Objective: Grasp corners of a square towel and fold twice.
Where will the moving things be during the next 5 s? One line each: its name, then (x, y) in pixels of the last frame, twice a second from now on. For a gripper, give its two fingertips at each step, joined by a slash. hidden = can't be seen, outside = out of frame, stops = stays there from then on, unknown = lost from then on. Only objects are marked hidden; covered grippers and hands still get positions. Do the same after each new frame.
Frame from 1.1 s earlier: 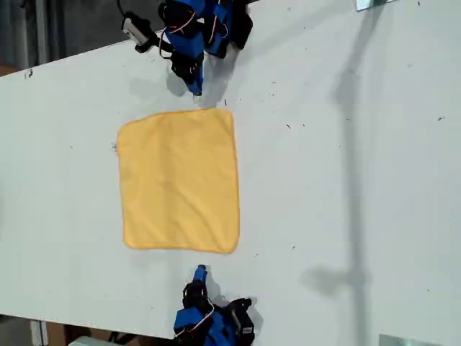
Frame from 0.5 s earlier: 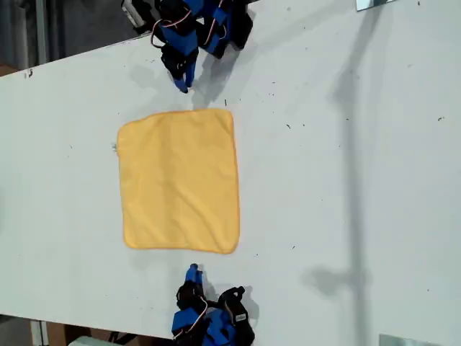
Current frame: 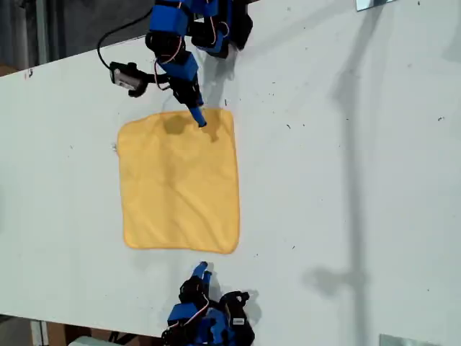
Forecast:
yellow square towel: (179, 181) (179, 181) (179, 180) (179, 180) (182, 178) (197, 173) (218, 170) (203, 170) (174, 172) (162, 173) (169, 171)
left gripper: (203, 126)/(202, 105) (215, 123)/(211, 109) (225, 120)/(220, 113) (225, 120)/(222, 114) (231, 119)/(228, 114) (251, 113)/(250, 109) (269, 106)/(269, 101) (215, 110)/(215, 106) (148, 118)/(148, 114) (134, 120)/(133, 115) (149, 117)/(149, 110)
right gripper: (205, 262)/(210, 272) (212, 255)/(215, 266) (218, 247)/(220, 258) (222, 230)/(225, 243) (230, 223)/(232, 235) (245, 229)/(247, 234) (268, 234)/(268, 239) (215, 230)/(215, 235) (147, 231)/(148, 236) (133, 236)/(134, 241) (150, 231)/(151, 238)

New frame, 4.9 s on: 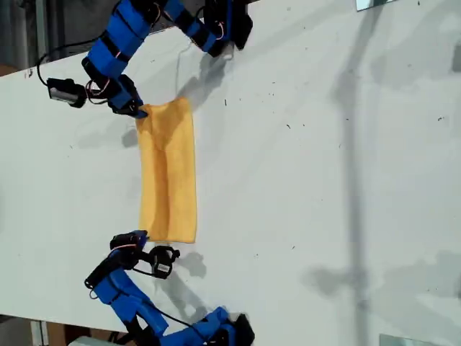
yellow square towel: (168, 172) (173, 171) (178, 171) (178, 170) (177, 157) (172, 150) (172, 170) (175, 177) (177, 179) stops
left gripper: (145, 115)/(145, 111) (160, 123)/(160, 107) (175, 131)/(174, 102) (166, 124)/(167, 97) (171, 107)/(169, 99) (155, 111)/(153, 104) (152, 167)/(152, 162) (169, 182)/(167, 174) (180, 143)/(179, 131) (193, 111)/(192, 97) (209, 102)/(211, 96)
right gripper: (146, 233)/(147, 238) (161, 225)/(162, 239) (176, 217)/(176, 239) (166, 238)/(170, 256) (183, 248)/(188, 265) (200, 252)/(204, 268) (202, 250)/(206, 266) (202, 251)/(207, 266) (202, 253)/(207, 268) (200, 256)/(205, 270) (194, 269)/(198, 275)

